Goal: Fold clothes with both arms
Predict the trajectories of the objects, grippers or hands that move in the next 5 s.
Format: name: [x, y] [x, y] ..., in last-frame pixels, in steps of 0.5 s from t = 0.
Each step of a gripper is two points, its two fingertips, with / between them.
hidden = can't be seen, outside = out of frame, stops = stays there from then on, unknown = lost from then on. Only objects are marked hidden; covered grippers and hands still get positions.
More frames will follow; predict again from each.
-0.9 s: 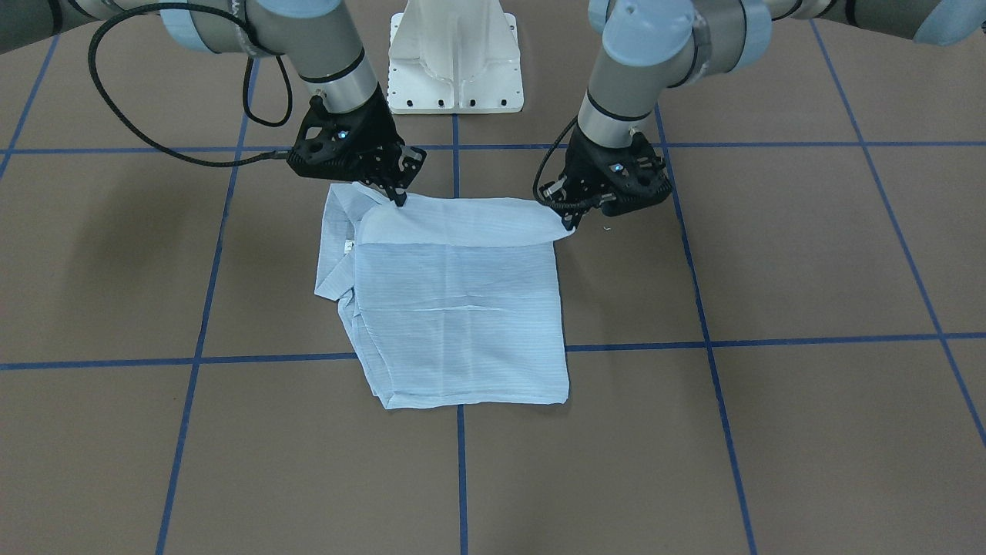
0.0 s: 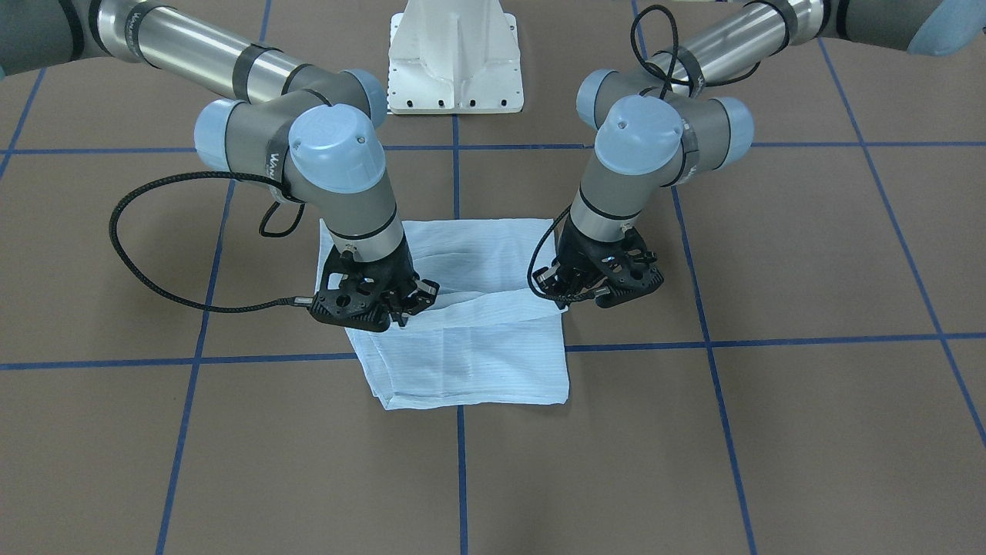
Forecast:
robot's left gripper: [561, 304]/[561, 304] [566, 330]/[566, 330] [581, 331]/[560, 339] [643, 337]/[592, 352] [787, 306]/[728, 305] [973, 254]/[906, 243] outside outside outside outside outside
robot's right gripper: [402, 321]/[402, 321] [407, 340]/[407, 340] [413, 351]/[385, 347] [381, 375]/[319, 371] [187, 402]/[114, 409] outside outside outside outside outside outside

